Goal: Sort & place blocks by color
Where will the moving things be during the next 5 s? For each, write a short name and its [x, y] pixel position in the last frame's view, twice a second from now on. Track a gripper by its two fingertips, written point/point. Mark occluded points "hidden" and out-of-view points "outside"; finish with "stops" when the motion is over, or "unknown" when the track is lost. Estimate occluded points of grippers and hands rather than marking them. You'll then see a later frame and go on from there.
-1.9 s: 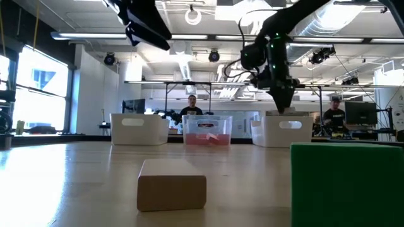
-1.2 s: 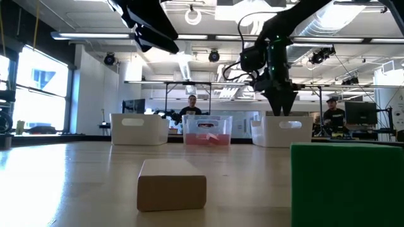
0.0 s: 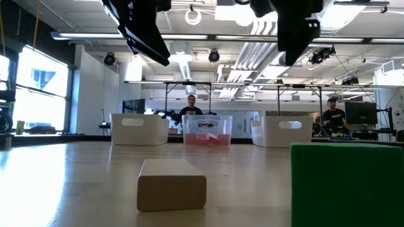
green block: [348, 188] [348, 188] [348, 188] [348, 188] [348, 188] [345, 188] [327, 186] [310, 184] [285, 180] [241, 86] [207, 17]
robot's right gripper: [281, 53]/[289, 65] outside outside outside/[232, 4] outside/[259, 86] outside/[260, 150] [386, 166]/[278, 154] [336, 155]/[289, 151] [305, 154]/[263, 148] [248, 62]/[228, 64] outside

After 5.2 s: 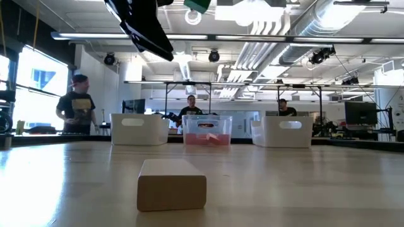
green block: [198, 2] [198, 1] [202, 8] [201, 11] [199, 13] [195, 17] [181, 41] [169, 61] hidden hidden hidden
robot's left gripper: [173, 59]/[171, 52] [187, 44]/[187, 36] [195, 34]/[196, 25] [200, 28]/[200, 17] [203, 23]/[203, 14] [203, 20]/[203, 15] [194, 37]/[193, 33] [166, 72]/[167, 74] [146, 95]/[149, 96] [141, 108]/[148, 110] [143, 107]/[149, 105]
robot's right gripper: outside outside [202, 1]/[203, 5] [201, 3]/[203, 7] [201, 7]/[202, 10] [200, 4]/[201, 9] [200, 2]/[202, 10] [200, 0]/[202, 11] outside/[202, 11] outside/[200, 3] outside

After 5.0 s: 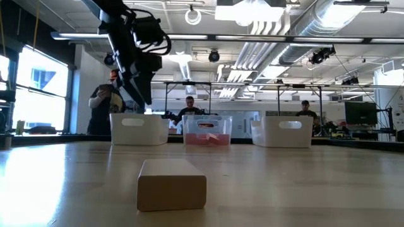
plain wooden block: [172, 184] [172, 184] [172, 184] [172, 184] [172, 184] [172, 184] [172, 184] [172, 184] [172, 184] [177, 184] [182, 184]
robot's left gripper: [143, 107]/[149, 105] [133, 87]/[137, 80] [112, 60]/[103, 38] [129, 55]/[89, 30] [179, 72]/[133, 78] [208, 47]/[173, 45] [206, 65]/[167, 65] [203, 52]/[152, 45] [198, 94]/[138, 100] [199, 131]/[133, 148] [206, 163]/[141, 191]
robot's right gripper: outside outside outside outside/[225, 13] outside/[212, 15] outside/[209, 14] [210, 5]/[216, 24] [210, 5]/[216, 24] [211, 5]/[216, 24] [212, 6]/[218, 25] [215, 9]/[220, 28]

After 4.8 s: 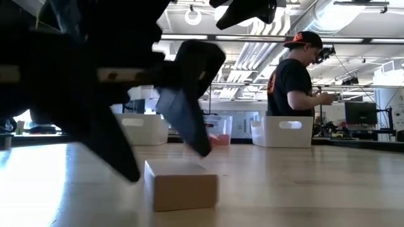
plain wooden block: [181, 184] [182, 184] [182, 184] [190, 179] [247, 134] [277, 95] [284, 74] [286, 56] [284, 45] [278, 44] [275, 44]
robot's left gripper: [205, 151]/[141, 174] [206, 179]/[137, 209] [192, 196]/[155, 211] [198, 184]/[178, 192] [255, 135]/[250, 136] [277, 97]/[279, 98] [285, 64]/[287, 65] [283, 56]/[287, 56] [279, 43]/[284, 43] [271, 42]/[276, 43] [271, 40]/[276, 41]
robot's right gripper: [213, 7]/[219, 26] [215, 9]/[221, 28] [215, 10]/[221, 28] [215, 0]/[222, 18] outside/[235, 6] outside/[247, 1] [267, 14]/[273, 20] [274, 29]/[280, 36] [278, 31]/[284, 40] [278, 30]/[284, 39] [273, 37]/[279, 46]

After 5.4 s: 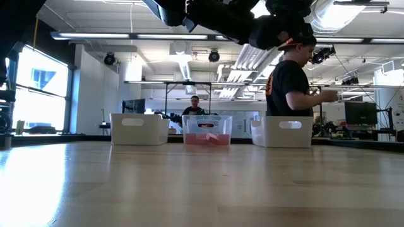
plain wooden block: [275, 43] [277, 45] [281, 51] [285, 61] [283, 73] [280, 96] [278, 109] [278, 115] hidden hidden hidden
robot's left gripper: [271, 39]/[276, 40] [268, 41]/[274, 43] [264, 42]/[272, 45] [233, 53]/[239, 62] [214, 83]/[218, 93] [204, 87]/[209, 94] [187, 86]/[191, 93] [185, 90]/[188, 98] [174, 95]/[175, 103] [159, 95]/[160, 100] [145, 78]/[147, 78]
robot's right gripper: [271, 40]/[275, 46] [272, 42]/[273, 44] [280, 51]/[281, 52] [284, 55]/[286, 55] [281, 73]/[282, 73] [276, 95]/[277, 95] [275, 115]/[276, 115] [275, 115]/[276, 115] [274, 115]/[279, 115] [270, 97]/[275, 98] [273, 81]/[278, 83]

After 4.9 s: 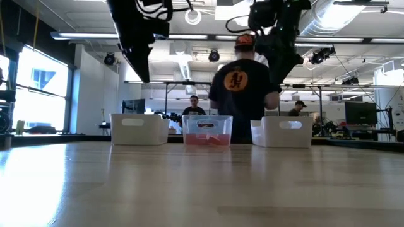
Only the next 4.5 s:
robot's left gripper: [146, 82]/[148, 84] [141, 63]/[140, 58] [120, 66]/[118, 56] [110, 63]/[106, 52] [112, 62]/[107, 51] [112, 76]/[106, 66] [113, 73]/[106, 65] [112, 45]/[106, 36] [106, 40]/[100, 32] [104, 47]/[96, 40]
robot's right gripper: [272, 83]/[277, 85] [284, 71]/[287, 74] [292, 61]/[290, 63] [301, 63]/[298, 65] [313, 64]/[312, 70] [308, 58]/[306, 66] [306, 71]/[304, 79] [307, 64]/[303, 71] [311, 52]/[307, 59] [317, 60]/[311, 68]

